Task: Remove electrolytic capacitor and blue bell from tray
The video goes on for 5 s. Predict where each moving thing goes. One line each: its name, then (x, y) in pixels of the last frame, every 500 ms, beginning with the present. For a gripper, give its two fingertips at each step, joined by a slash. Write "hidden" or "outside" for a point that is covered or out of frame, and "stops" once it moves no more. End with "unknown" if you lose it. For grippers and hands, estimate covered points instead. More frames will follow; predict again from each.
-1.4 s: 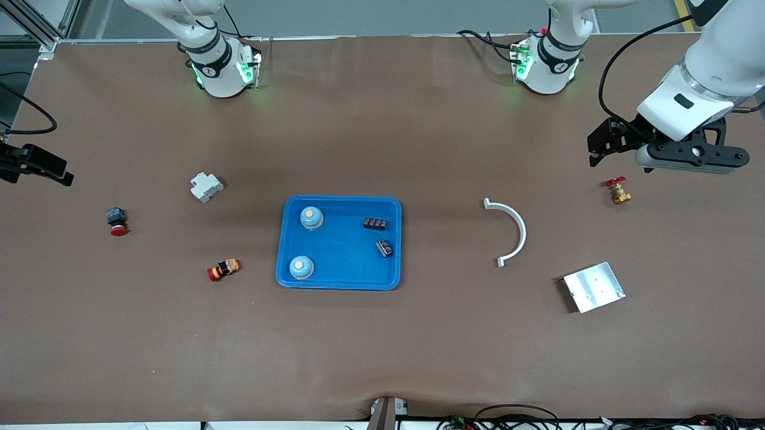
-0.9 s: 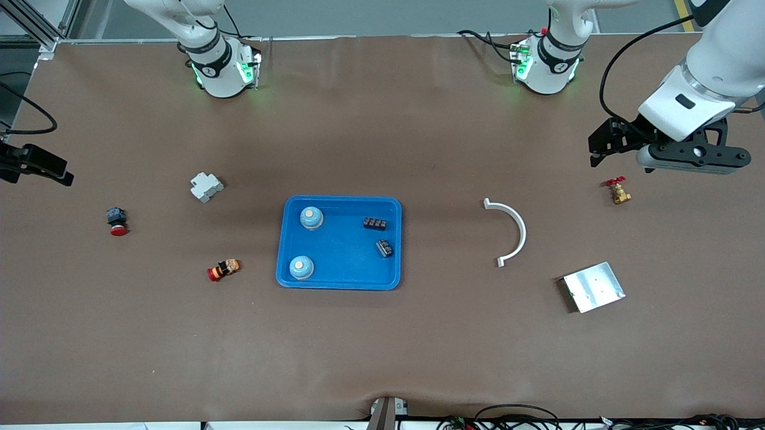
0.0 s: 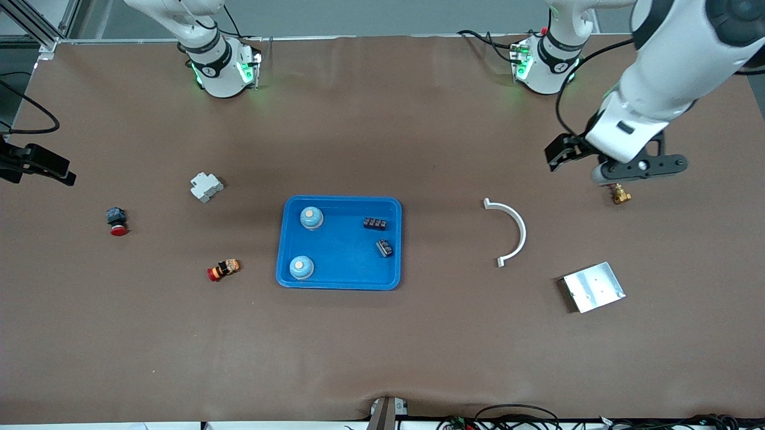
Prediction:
robot's left gripper: (553, 167)/(598, 163) (502, 181)/(539, 164) (443, 191)/(474, 169) (413, 196)/(437, 170) (389, 223)/(403, 192) (381, 241)/(388, 211) (372, 243)/(379, 214) (369, 238)/(378, 211) (370, 240)/(379, 213) (371, 234)/(376, 221) (371, 233)/(375, 224)
robot's right gripper: (22, 179)/(72, 181) (22, 179)/(73, 181) (26, 180)/(77, 181) (45, 184)/(94, 183) (130, 220)/(173, 222) (130, 222)/(173, 225) (184, 240)/(223, 245) (229, 243)/(264, 248) (251, 239)/(283, 247) (272, 232)/(303, 239) (282, 228)/(313, 234)

